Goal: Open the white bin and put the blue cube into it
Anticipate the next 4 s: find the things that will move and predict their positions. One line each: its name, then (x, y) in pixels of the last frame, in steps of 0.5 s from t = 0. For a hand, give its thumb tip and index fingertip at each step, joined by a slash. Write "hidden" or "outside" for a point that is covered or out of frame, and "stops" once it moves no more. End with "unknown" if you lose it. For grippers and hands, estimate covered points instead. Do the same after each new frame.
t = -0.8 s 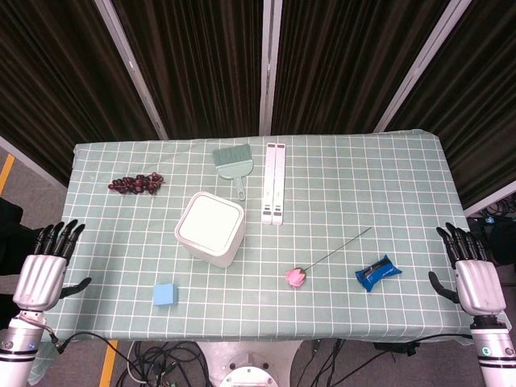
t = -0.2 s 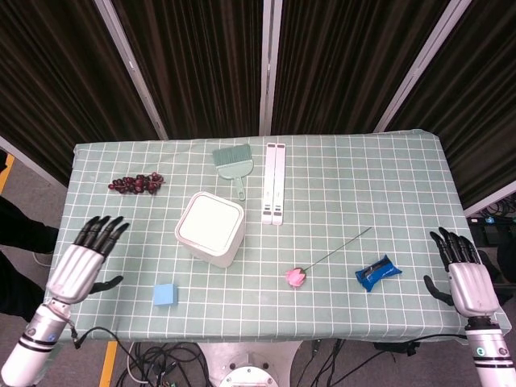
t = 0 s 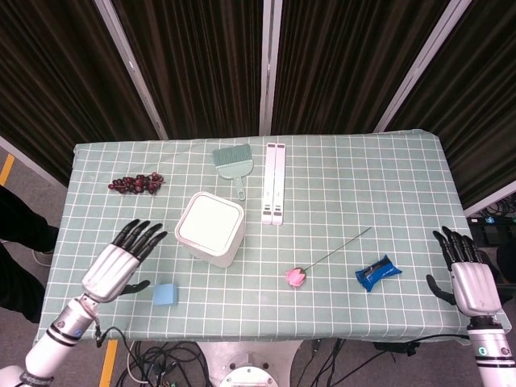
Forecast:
blue cube: (165, 294) (165, 294) (165, 294) (165, 294) (165, 294) (165, 294) (165, 295) (141, 268) (159, 236)
left robot hand: (149, 282)/(167, 233) (168, 283)/(190, 237) (167, 278)/(185, 230) (144, 286)/(154, 232) (153, 316)/(165, 263) (164, 312)/(174, 271) (169, 309)/(172, 280) (148, 280)/(146, 254) (167, 249)/(164, 222)

